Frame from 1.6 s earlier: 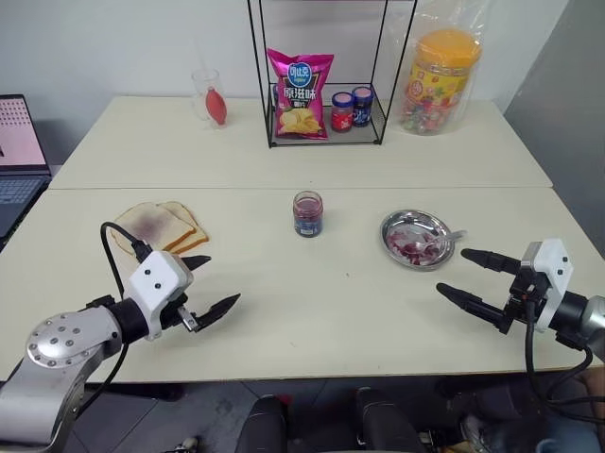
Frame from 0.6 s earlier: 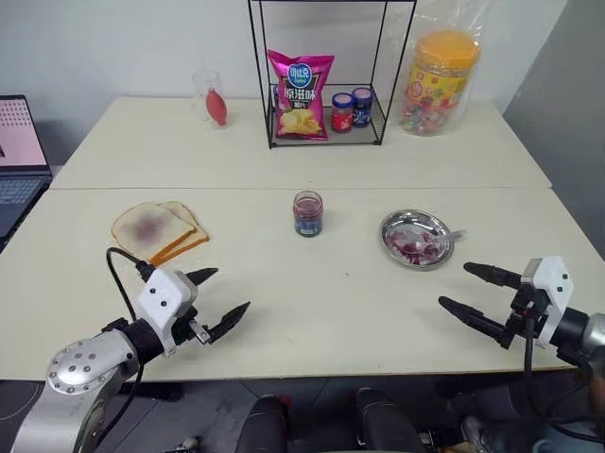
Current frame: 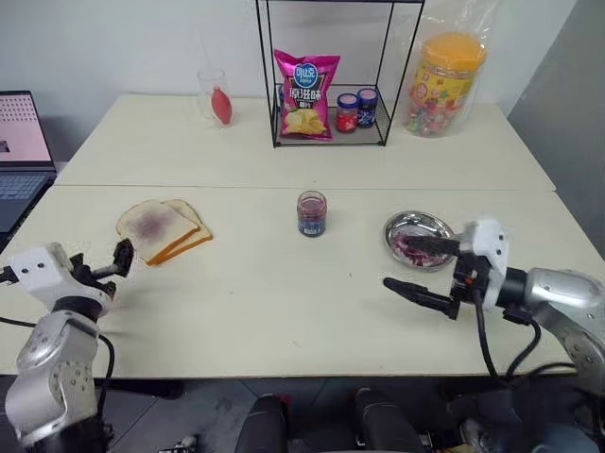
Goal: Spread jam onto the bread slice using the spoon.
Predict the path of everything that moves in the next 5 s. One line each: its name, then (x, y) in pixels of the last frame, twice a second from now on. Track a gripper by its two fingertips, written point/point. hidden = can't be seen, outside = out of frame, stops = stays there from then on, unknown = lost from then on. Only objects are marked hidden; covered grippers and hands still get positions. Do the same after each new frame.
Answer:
jam-stained bread slice: (154, 229) (154, 229) (154, 229) (161, 216) (167, 202) (263, 258) (319, 301) (317, 297) stops
left gripper: (81, 254)/(128, 240) (120, 251)/(140, 234) (151, 247)/(147, 229) (152, 227)/(149, 214) (153, 207)/(150, 199) (246, 255)/(248, 250) (304, 295)/(306, 290) (289, 285)/(299, 281) (263, 268)/(289, 284) (284, 240)/(304, 286) (331, 230)/(342, 286)
right gripper: (383, 281)/(403, 240) (364, 274)/(380, 229) (349, 268)/(361, 221) (350, 266)/(363, 219) (351, 264)/(364, 217) (376, 274)/(389, 229) (393, 307)/(403, 260) (396, 309)/(406, 261) (405, 297)/(422, 254) (439, 256)/(474, 234) (467, 220)/(494, 224)

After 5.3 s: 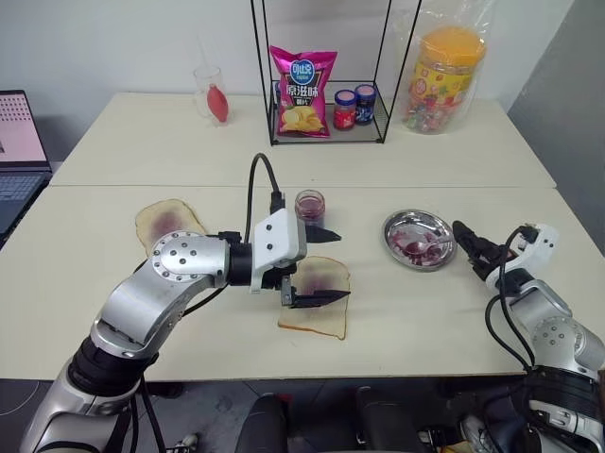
metal spoon: (433, 243) (433, 242) (431, 241) (429, 232) (419, 191) (365, 166) (321, 170) (312, 188) (309, 202) (312, 199) (314, 193)
left gripper: (341, 238)/(351, 293) (340, 239)/(350, 293) (336, 239)/(346, 292) (323, 237)/(336, 286) (284, 219)/(308, 258) (243, 214)/(277, 244) (222, 217)/(260, 242) (219, 218)/(258, 240) (218, 218)/(257, 240) (223, 216)/(261, 238) (227, 216)/(265, 239)
right gripper: (456, 223)/(458, 232) (447, 217)/(451, 228) (453, 218)/(455, 228) (456, 205)/(458, 215) (449, 154)/(450, 166) (383, 123)/(384, 135) (322, 130)/(325, 138) (303, 155)/(308, 161) (299, 172)/(304, 178) (312, 166)/(316, 173) (320, 159)/(322, 168)

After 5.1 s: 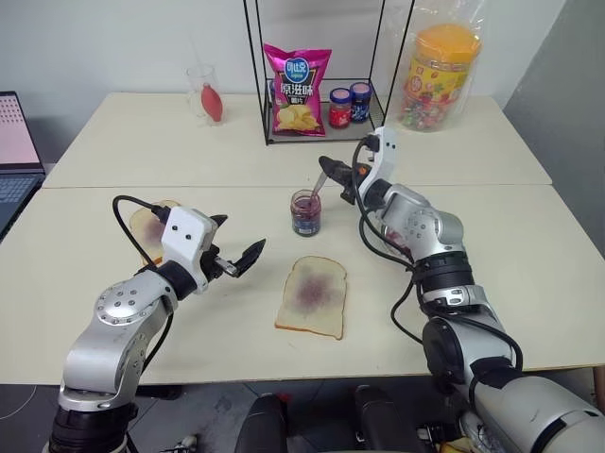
metal spoon: (314, 192) (315, 187) (317, 185) (319, 182) (320, 186) (320, 185) (322, 181) (320, 186) (316, 217) (316, 246) (319, 258)
left gripper: (228, 216)/(266, 239) (228, 216)/(264, 238) (228, 217)/(264, 240) (231, 220)/(267, 243) (232, 219)/(268, 243) (234, 219)/(270, 242) (236, 218)/(272, 242) (237, 226)/(272, 253) (237, 271)/(265, 308) (246, 288)/(269, 330) (257, 290)/(279, 333)
right gripper: (320, 158)/(323, 167) (322, 151)/(325, 160) (326, 148)/(329, 158) (330, 144)/(332, 154) (335, 149)/(337, 159) (337, 150)/(339, 159) (344, 145)/(346, 155) (342, 150)/(344, 160) (332, 174)/(335, 183) (323, 204)/(327, 212) (319, 222)/(322, 229)

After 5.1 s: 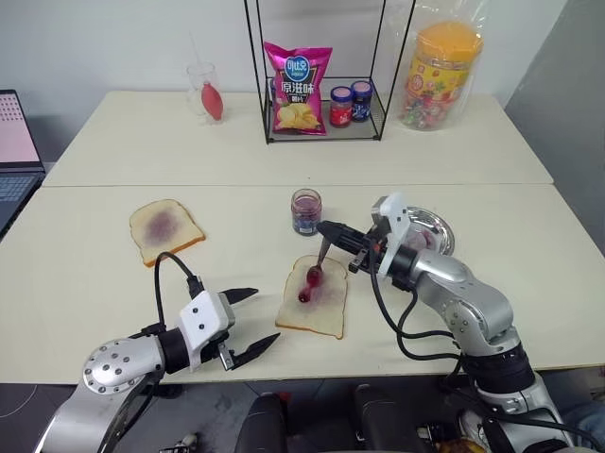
metal spoon: (320, 260) (320, 259) (311, 274) (334, 256) (318, 269) (326, 276) (351, 244) (387, 216) (456, 218) (450, 229) (447, 235)
left gripper: (259, 291)/(281, 333) (259, 288)/(282, 329) (257, 290)/(281, 330) (259, 287)/(282, 328) (260, 286)/(283, 327) (260, 287)/(283, 327) (262, 284)/(285, 326) (270, 279)/(289, 327) (337, 235)/(354, 284) (360, 231)/(377, 279) (373, 231)/(390, 278)
right gripper: (318, 226)/(321, 232) (320, 217)/(325, 225) (319, 234)/(323, 242) (348, 219)/(353, 227) (328, 226)/(333, 234) (336, 238)/(339, 245) (362, 207)/(366, 215) (406, 172)/(410, 182) (488, 189)/(488, 200) (477, 201)/(478, 213) (466, 203)/(472, 223)

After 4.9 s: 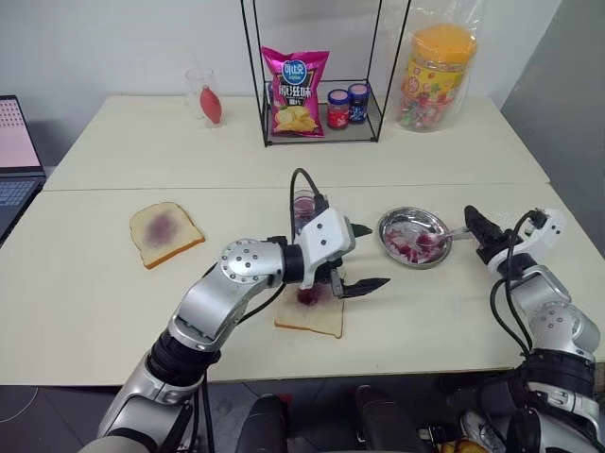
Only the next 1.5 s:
right gripper: (467, 208)/(469, 221) (466, 202)/(481, 216) (465, 201)/(492, 208) (472, 199)/(504, 203)

